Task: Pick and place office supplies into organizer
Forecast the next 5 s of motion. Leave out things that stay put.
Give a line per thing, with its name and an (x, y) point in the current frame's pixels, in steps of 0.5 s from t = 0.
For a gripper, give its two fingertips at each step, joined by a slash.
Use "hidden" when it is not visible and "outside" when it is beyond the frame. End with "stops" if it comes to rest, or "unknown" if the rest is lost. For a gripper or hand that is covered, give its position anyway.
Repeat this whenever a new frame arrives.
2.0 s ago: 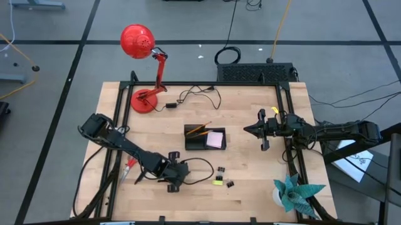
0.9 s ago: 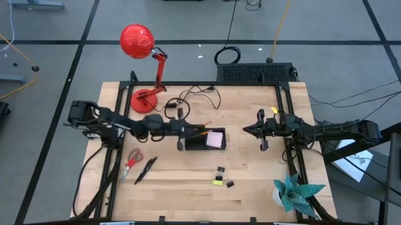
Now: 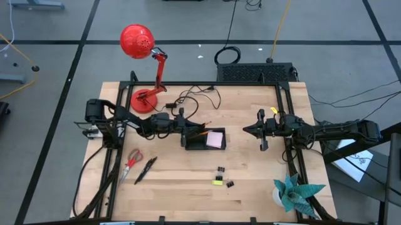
robot's left gripper: (200, 126)/(200, 127) (200, 126)/(200, 128) (200, 125)/(200, 131) (178, 132)/(180, 138) (159, 156)/(161, 160) (154, 155)/(155, 159) (152, 156)/(153, 159) (158, 170)/(159, 173) (157, 170)/(157, 174) (161, 184)/(160, 188) (156, 179)/(155, 183)

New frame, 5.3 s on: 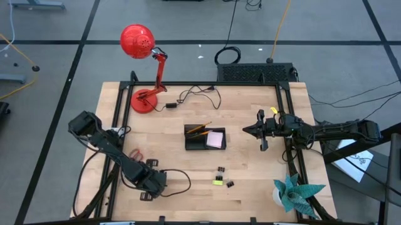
black pen: hidden hidden hidden hidden (195, 150) (198, 137) (200, 130) (200, 130) (198, 133) stops
robot's left gripper: (156, 181)/(155, 184) (160, 181)/(159, 185) (162, 186)/(162, 187) (185, 179)/(185, 181) (197, 150)/(197, 151) (199, 128)/(199, 130) (202, 127)/(202, 128) (201, 127)/(201, 129) (201, 126)/(201, 132) (181, 128)/(182, 133) (159, 159)/(159, 160)

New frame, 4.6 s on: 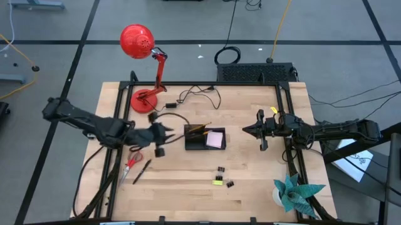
slim black pen: (142, 172) (142, 172) (142, 172) (142, 172) (141, 171) (140, 170) hidden hidden (200, 128) stops
robot's left gripper: (174, 130)/(175, 134) (155, 161)/(155, 164) (147, 161)/(151, 170) (144, 162)/(148, 168) (146, 163)/(149, 169) (150, 169)/(151, 171) (154, 171)/(154, 172) (181, 163)/(181, 165) (199, 133)/(200, 136) (195, 124)/(195, 126) (195, 126)/(196, 128)

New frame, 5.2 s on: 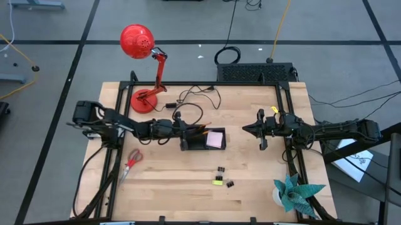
red-handled scissors: (130, 164) (130, 164) (130, 164) (130, 164) (130, 164) (130, 164) (130, 164) (130, 164) (134, 163) (138, 162) (162, 158)
robot's left gripper: (197, 128)/(198, 130) (201, 131)/(201, 133) (200, 130)/(201, 136) (173, 130)/(174, 137) (139, 147)/(143, 151) (138, 152)/(140, 157) (136, 152)/(138, 157) (134, 153)/(137, 157) (141, 154)/(143, 158) (143, 153)/(143, 153) (171, 148)/(171, 149)

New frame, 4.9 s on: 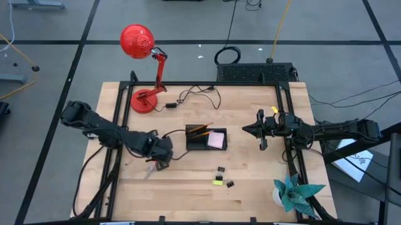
red-handled scissors: (156, 162) (186, 141) (200, 125) (204, 119) (204, 114) (202, 109) (202, 107) (201, 106) (201, 107) (204, 111) (207, 114)
black desk organizer: (206, 138) (206, 138) (206, 138) (205, 135) (204, 134) (203, 132) (202, 131) (197, 131) (191, 130) stops
robot's left gripper: (164, 150)/(164, 151) (193, 138)/(193, 139) (204, 114)/(204, 114) (209, 117)/(209, 118) (208, 109)/(208, 110) (206, 106)/(206, 106) (207, 104)/(208, 104) (205, 99)/(205, 99) (204, 102)/(204, 102) (205, 106)/(205, 106) (197, 119)/(197, 119)

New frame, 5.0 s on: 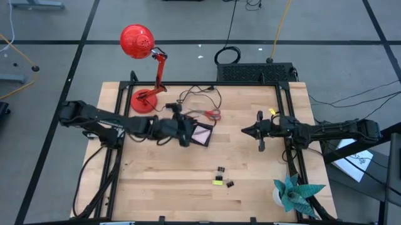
robot's left gripper: (197, 119)/(197, 119) (183, 125)/(183, 126) (173, 122)/(174, 123) stops
robot's right gripper: (242, 132)/(242, 132) (240, 128)/(240, 128) (234, 123)/(235, 119) (224, 123)/(225, 117) (220, 117)/(222, 112) (220, 123)/(220, 117) (217, 121)/(217, 116) (224, 127)/(222, 122) (224, 122)/(223, 117) (221, 123)/(219, 118) (220, 123)/(219, 120)

